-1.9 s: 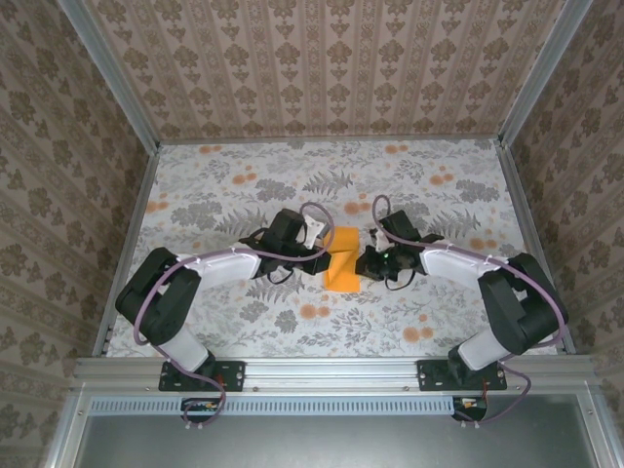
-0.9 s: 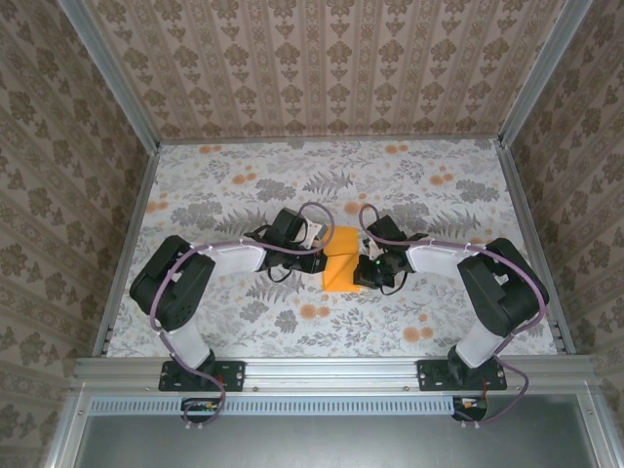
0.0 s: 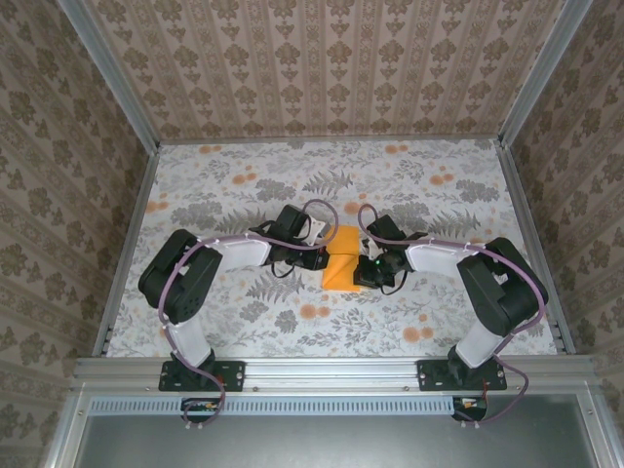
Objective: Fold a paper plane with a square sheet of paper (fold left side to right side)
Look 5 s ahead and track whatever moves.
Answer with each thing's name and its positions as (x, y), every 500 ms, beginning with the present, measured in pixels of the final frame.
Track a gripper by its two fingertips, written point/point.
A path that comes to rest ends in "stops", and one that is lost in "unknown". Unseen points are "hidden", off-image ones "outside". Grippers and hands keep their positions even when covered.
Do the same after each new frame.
robot's left gripper: (327, 262)/(327, 262) (326, 265)/(326, 265) (326, 266)/(326, 266) (327, 265)/(327, 265) (327, 265)/(327, 265) (327, 266)/(327, 266) (327, 266)/(327, 266) (327, 265)/(327, 265) (329, 259)/(332, 260) (333, 281)/(336, 281) (330, 285)/(333, 285)
robot's right gripper: (356, 284)/(356, 285) (356, 284)/(356, 285) (356, 284)/(356, 285) (355, 284)/(356, 285) (350, 263)/(351, 263) (336, 261)/(336, 261) (340, 264)/(340, 264) stops

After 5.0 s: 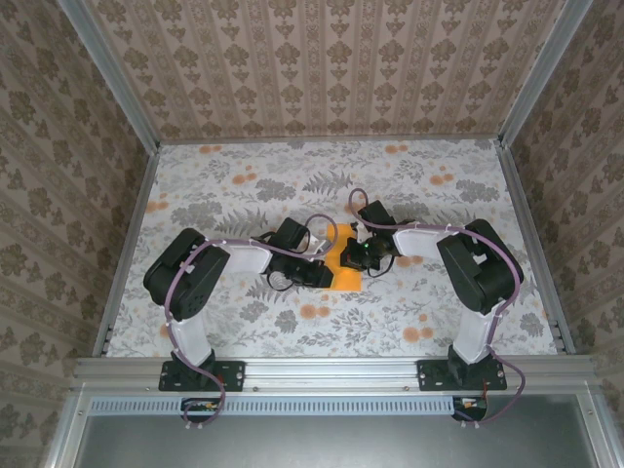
robot's right gripper: (342, 266)/(342, 266) (342, 266)/(342, 266) (343, 266)/(343, 266) (343, 267)/(343, 267) (344, 266)/(344, 266) (341, 269)/(341, 269) (339, 276)/(340, 276) (338, 273)/(338, 273) (339, 275)/(339, 275) (343, 274)/(343, 274) (357, 263)/(358, 264)

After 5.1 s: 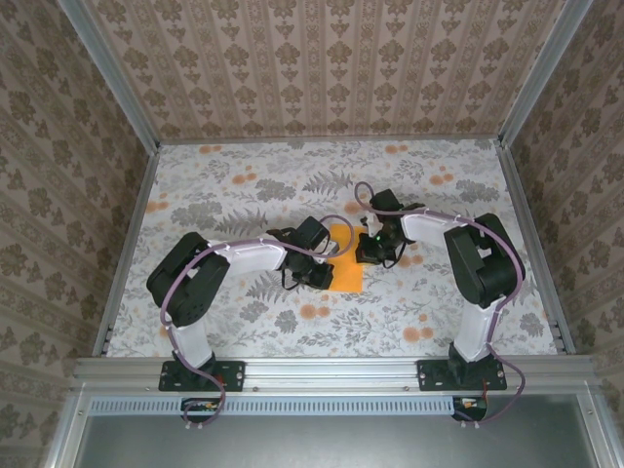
robot's left gripper: (325, 285)/(326, 285) (325, 285)/(326, 285) (325, 285)/(326, 285) (326, 280)/(327, 281) (336, 277)/(337, 277) (336, 281)/(337, 281) (333, 283)/(334, 283) (323, 288)/(324, 288) (313, 269)/(321, 269) (327, 255)/(336, 256) (332, 255)/(332, 255)
robot's right gripper: (359, 262)/(359, 262) (364, 250)/(365, 250) (345, 267)/(345, 267) (347, 269)/(347, 269) (347, 268)/(347, 268) (348, 269)/(348, 269) (349, 269)/(349, 269) (349, 270)/(349, 270) (352, 244)/(364, 247) (363, 252)/(381, 258) (357, 255)/(374, 261)

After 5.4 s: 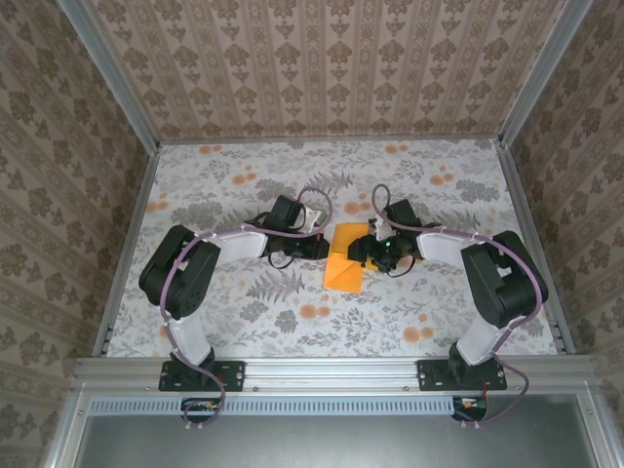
orange paper sheet: (346, 257) (344, 242) (335, 206) (325, 176) (321, 179) (319, 188) (314, 227) (303, 247) (311, 254) stops
robot's left gripper: (329, 253)/(329, 253) (305, 242)/(320, 241) (288, 198)/(299, 194) (313, 190)/(314, 187) (315, 189)/(315, 188) (313, 196)/(313, 196) (312, 236)/(312, 236) (302, 252)/(302, 252) (316, 254)/(329, 259) (299, 235)/(320, 235) (280, 262)/(299, 256)
robot's right gripper: (347, 259)/(361, 265) (342, 248)/(342, 248) (339, 190)/(339, 190) (327, 183)/(327, 183) (327, 185)/(327, 185) (347, 184)/(356, 184) (407, 200)/(443, 207) (426, 204)/(464, 214) (423, 207)/(460, 216) (382, 222)/(407, 226) (315, 231)/(335, 233)

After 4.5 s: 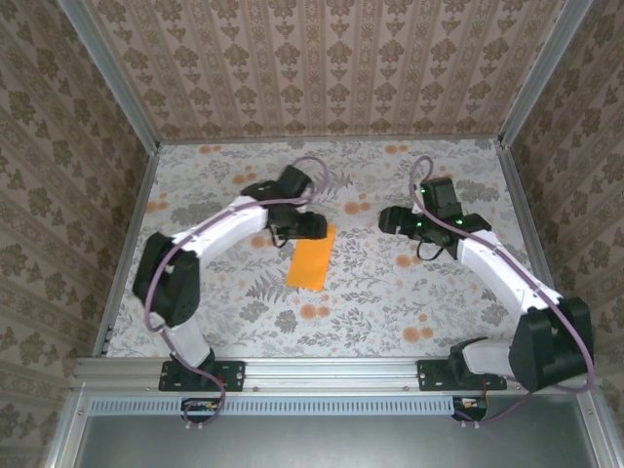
robot's left gripper: (300, 236)/(321, 236) (280, 262)/(299, 256) (283, 262)/(303, 256) (289, 265)/(303, 260) (285, 267)/(302, 261) (288, 267)/(306, 262) (295, 264)/(307, 261) (302, 261)/(302, 261) (303, 266)/(303, 266) (308, 263)/(309, 263) (309, 263)/(309, 263)
robot's right gripper: (383, 221)/(409, 226) (316, 231)/(336, 234) (312, 232)/(331, 234) (314, 234)/(333, 235) (313, 232)/(333, 232) (314, 227)/(332, 225) (314, 228)/(331, 226) (313, 229)/(333, 226) (326, 261)/(347, 246) (314, 300)/(327, 277) (306, 282)/(312, 271)

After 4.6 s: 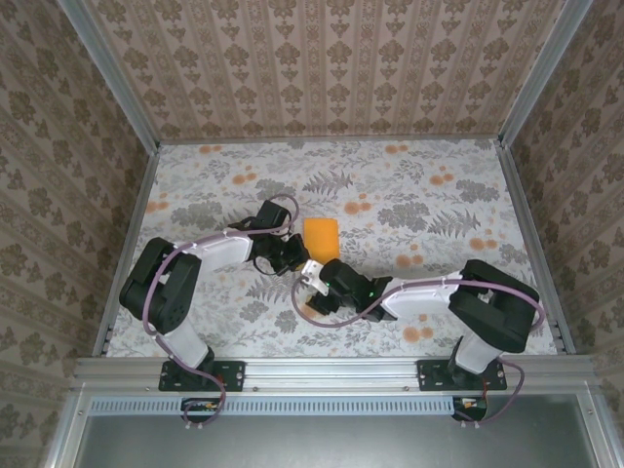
orange paper sheet: (321, 251) (322, 252) (324, 253) (325, 254) (327, 254) (331, 254) stops
robot's left gripper: (309, 263)/(309, 263) (309, 263)/(309, 263) (288, 254)/(297, 247) (318, 232)/(321, 231) (324, 243)/(326, 242) stops
robot's right gripper: (311, 296)/(323, 274) (308, 278)/(310, 274) (314, 280)/(314, 280) (314, 283)/(315, 283) (318, 281)/(318, 281) (334, 268)/(334, 268) (337, 265)/(337, 265) (340, 263)/(340, 263) stops

